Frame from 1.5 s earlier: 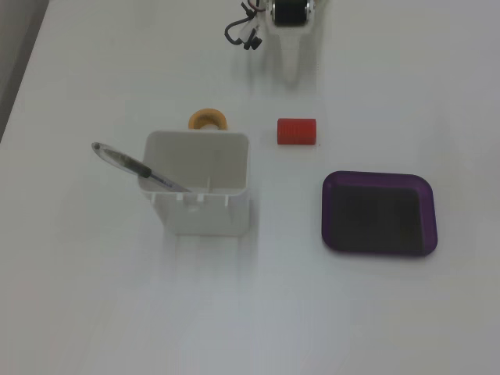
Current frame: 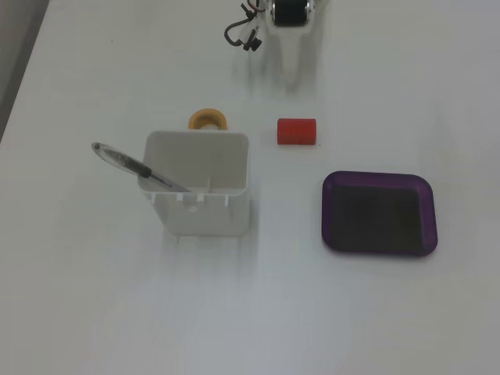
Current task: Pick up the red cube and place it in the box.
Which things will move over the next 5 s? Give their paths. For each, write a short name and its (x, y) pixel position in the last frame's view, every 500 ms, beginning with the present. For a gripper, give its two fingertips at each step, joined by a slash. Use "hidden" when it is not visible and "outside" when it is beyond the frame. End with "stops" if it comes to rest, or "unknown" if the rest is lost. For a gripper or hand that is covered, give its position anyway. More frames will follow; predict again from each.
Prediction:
red block: (297, 131) (297, 131) (297, 131) (297, 131) (297, 131) (296, 126) (310, 109) (366, 91) (384, 147) (382, 196) (378, 198)
gripper: (289, 74)/(289, 74) (288, 73)/(289, 75) (269, 68)/(270, 71) (285, 86)/(287, 99) (300, 112)/(305, 134) (298, 126)/(301, 142) (306, 118)/(308, 123) (376, 90)/(381, 92) (400, 151)/(405, 153) (387, 201)/(391, 204) (378, 187)/(390, 198)

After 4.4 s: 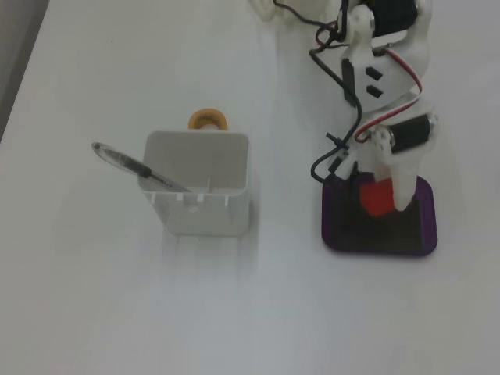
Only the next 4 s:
gripper: (392, 196)/(396, 199) (379, 189)/(388, 198) (396, 152)/(411, 166) (389, 79)/(405, 91) (305, 42)/(310, 53) (298, 61)/(302, 67) (290, 72)/(290, 78) stops

